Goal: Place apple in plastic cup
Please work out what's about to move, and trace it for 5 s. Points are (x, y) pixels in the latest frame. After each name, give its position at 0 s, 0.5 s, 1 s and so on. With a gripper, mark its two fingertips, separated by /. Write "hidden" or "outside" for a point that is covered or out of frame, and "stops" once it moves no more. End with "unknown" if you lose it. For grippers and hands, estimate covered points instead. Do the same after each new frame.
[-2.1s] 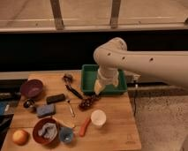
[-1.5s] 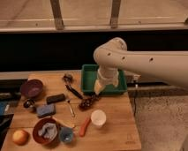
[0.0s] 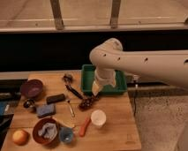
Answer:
robot's right gripper: (95, 95)/(111, 86) (80, 94)/(95, 84) (54, 100)/(68, 87) (45, 107)/(58, 92) (44, 108)/(56, 92) (25, 116)/(36, 99) (12, 122)/(23, 104) (12, 127)/(24, 109) (9, 139)/(21, 121) (10, 141)/(22, 123) (12, 145)/(26, 129)

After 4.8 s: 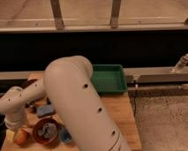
red-yellow apple: (20, 137) (20, 137) (18, 139) (22, 132) (26, 125) (35, 122) (45, 126) (46, 126) (54, 130) (63, 132) (64, 132)
robot's right gripper: (12, 144)/(25, 127) (12, 147)/(25, 130) (15, 143)/(20, 137) (18, 137)/(19, 136) (23, 124)/(24, 122) (35, 122)/(36, 121) (47, 125)/(48, 124) (47, 125)/(48, 124) (55, 129)/(56, 128) (64, 130)/(66, 130) (60, 134)/(70, 127)

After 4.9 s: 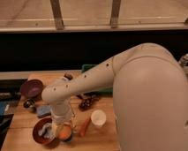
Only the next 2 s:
robot's right gripper: (62, 133)/(69, 128) (55, 138)/(74, 124) (53, 138)/(74, 123) (53, 137)/(74, 122) (53, 122)/(73, 106)

